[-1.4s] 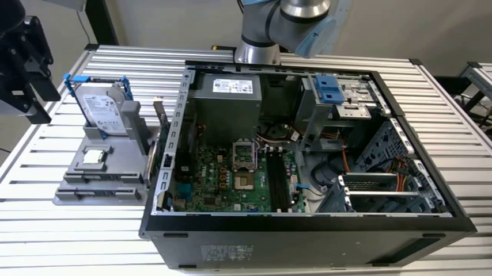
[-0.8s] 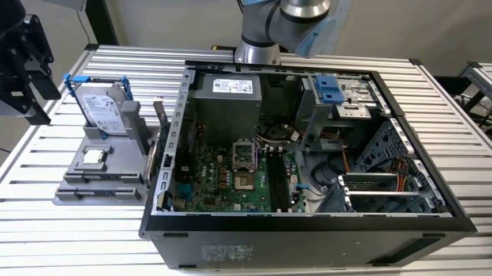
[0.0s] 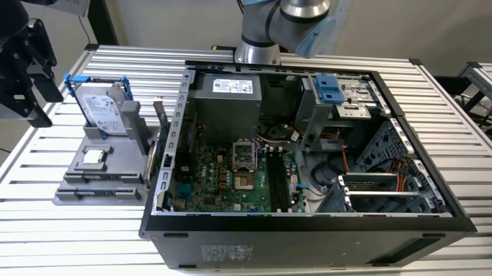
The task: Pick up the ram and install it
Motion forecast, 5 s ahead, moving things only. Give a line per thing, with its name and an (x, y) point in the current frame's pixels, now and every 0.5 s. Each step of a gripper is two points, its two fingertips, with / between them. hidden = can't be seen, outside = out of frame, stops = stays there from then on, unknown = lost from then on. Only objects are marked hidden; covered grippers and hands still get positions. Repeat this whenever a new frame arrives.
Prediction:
gripper: (57, 87)/(36, 132) (57, 87)/(37, 133) (59, 90)/(38, 135) (61, 93)/(41, 138) (64, 96)/(43, 141) (66, 100)/(46, 144) (68, 103)/(48, 147) (70, 106)/(51, 151) (72, 110)/(53, 154) (74, 113)/(56, 157) (76, 117)/(59, 161)

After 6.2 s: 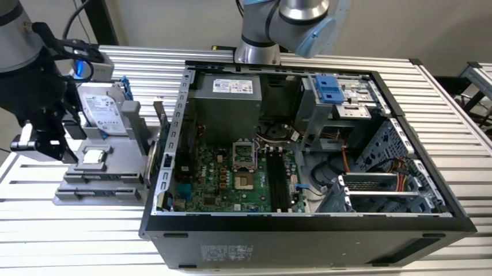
gripper: (81, 126)/(65, 169) (82, 131)/(67, 174) (84, 135)/(69, 179) (86, 139)/(71, 182) (88, 142)/(74, 185) (90, 145)/(75, 188) (91, 148)/(76, 190) (93, 151)/(78, 193) (94, 154)/(79, 196) (95, 157)/(80, 199) (96, 160)/(81, 202)

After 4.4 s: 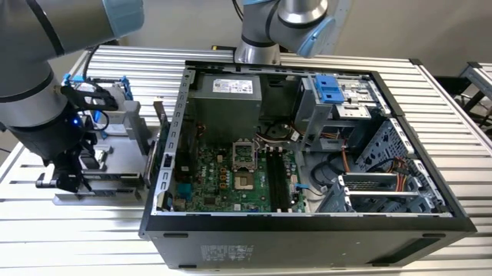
gripper: (95, 157)/(80, 199) (96, 160)/(81, 202) (98, 162)/(83, 204) (99, 165)/(85, 206) (100, 166)/(86, 208) (100, 168)/(86, 209) (99, 170)/(85, 211) stops

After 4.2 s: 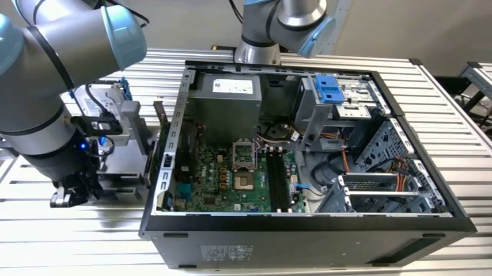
gripper: (100, 173)/(85, 215) (99, 172)/(85, 214) (97, 172)/(83, 214) (97, 171)/(83, 213) (95, 171)/(81, 212) (94, 170)/(80, 212) (94, 170)/(80, 212) (94, 170)/(80, 212) (90, 193)/(90, 193) stops

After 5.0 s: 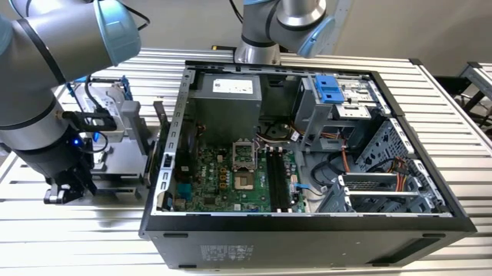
RAM stick: (97, 192) (96, 191) (94, 190) (93, 189) (92, 188) (89, 185) (87, 181) (83, 177) (80, 172) (77, 168) (75, 163)
gripper: (90, 193)/(90, 193) (90, 193)/(90, 193) (90, 193)/(90, 193) (89, 191)/(89, 191) (87, 189)/(87, 189) (85, 187)/(85, 187) (84, 185)/(84, 185) (80, 181)/(80, 181) (75, 174)/(75, 174) (69, 166)/(69, 166) (64, 160)/(64, 160)

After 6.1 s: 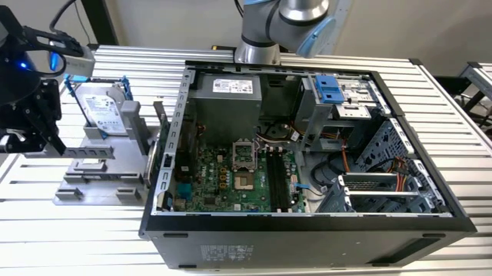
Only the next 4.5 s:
RAM stick: (68, 153) (64, 147) (60, 142) (55, 136) (53, 133) (51, 130) (49, 128) (49, 127) (56, 127) (68, 127)
gripper: (58, 152)/(58, 152) (54, 147)/(54, 147) (50, 142)/(50, 142) (45, 136)/(45, 136) (41, 130)/(41, 130) (38, 127)/(38, 127) (38, 126)/(38, 126) (38, 126)/(38, 126) (47, 126)/(47, 126) (61, 126)/(61, 126)

